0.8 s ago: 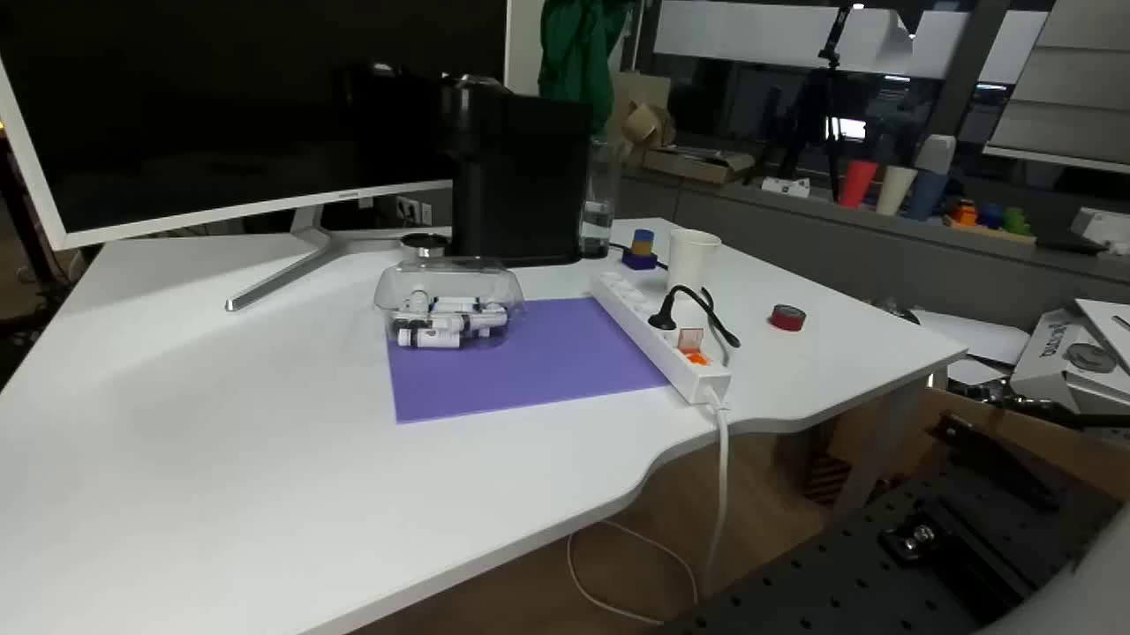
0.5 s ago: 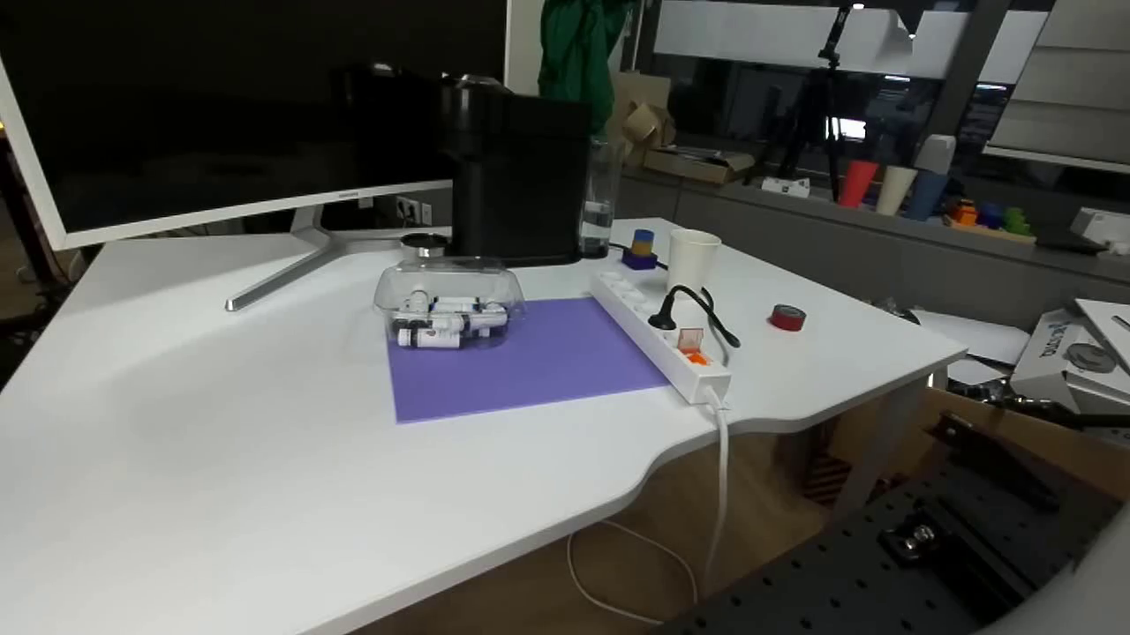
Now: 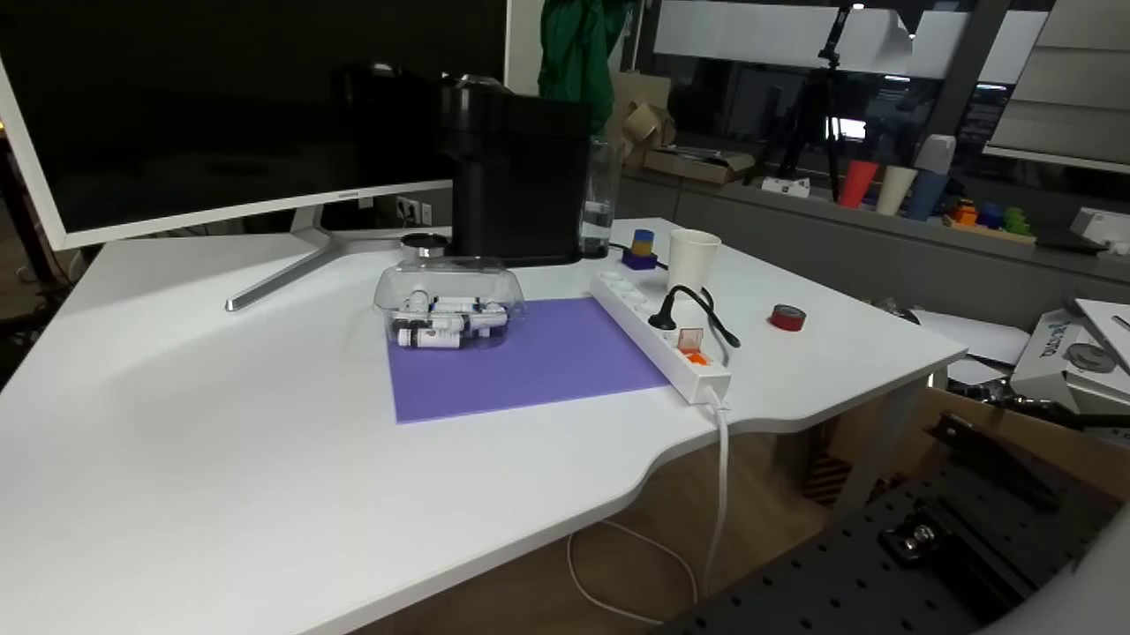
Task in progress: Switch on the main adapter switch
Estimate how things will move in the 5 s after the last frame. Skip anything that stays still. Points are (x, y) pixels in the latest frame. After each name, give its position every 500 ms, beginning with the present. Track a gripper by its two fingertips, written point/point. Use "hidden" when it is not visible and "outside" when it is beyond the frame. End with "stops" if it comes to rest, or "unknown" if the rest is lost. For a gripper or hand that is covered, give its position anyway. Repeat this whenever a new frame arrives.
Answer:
gripper: outside (727, 13)/outside (746, 138)/(681, 129) (742, 242)/(678, 245) (730, 307)/(691, 310) (712, 337)/(708, 338) (709, 340)/(708, 341) (718, 334)/(717, 335) (707, 341)/(706, 341) (702, 354)/(702, 354) (701, 357)/(701, 357)

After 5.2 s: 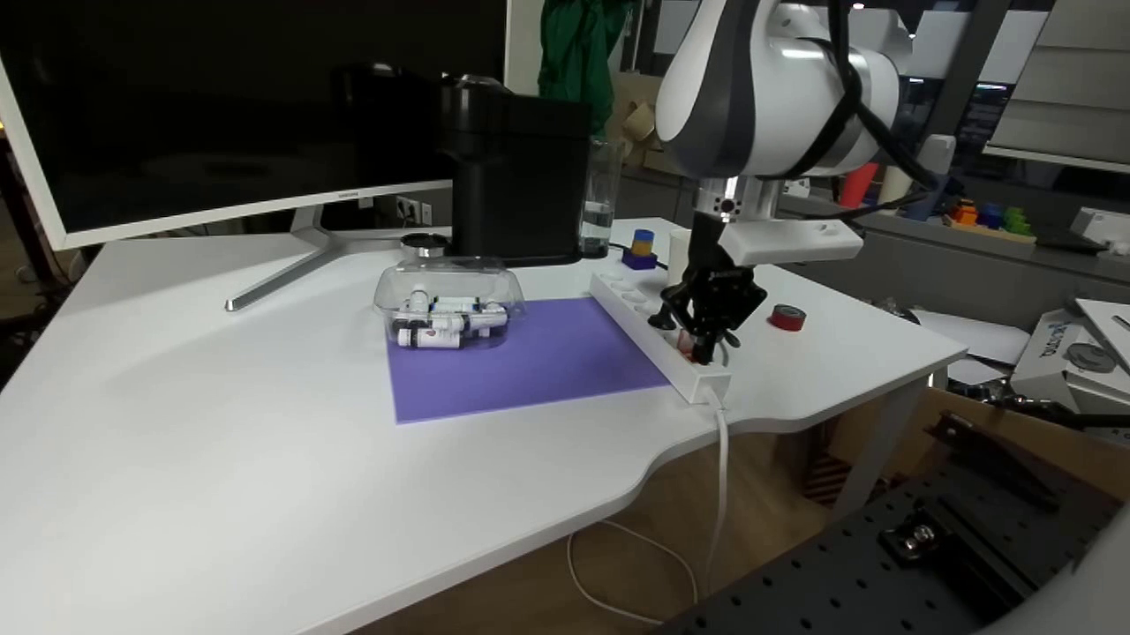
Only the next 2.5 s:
gripper: (701, 358)/(701, 358) (703, 359)/(702, 359) (702, 358)/(702, 358) (687, 325)/(682, 326) (717, 253)/(681, 258) (754, 180)/(688, 189)

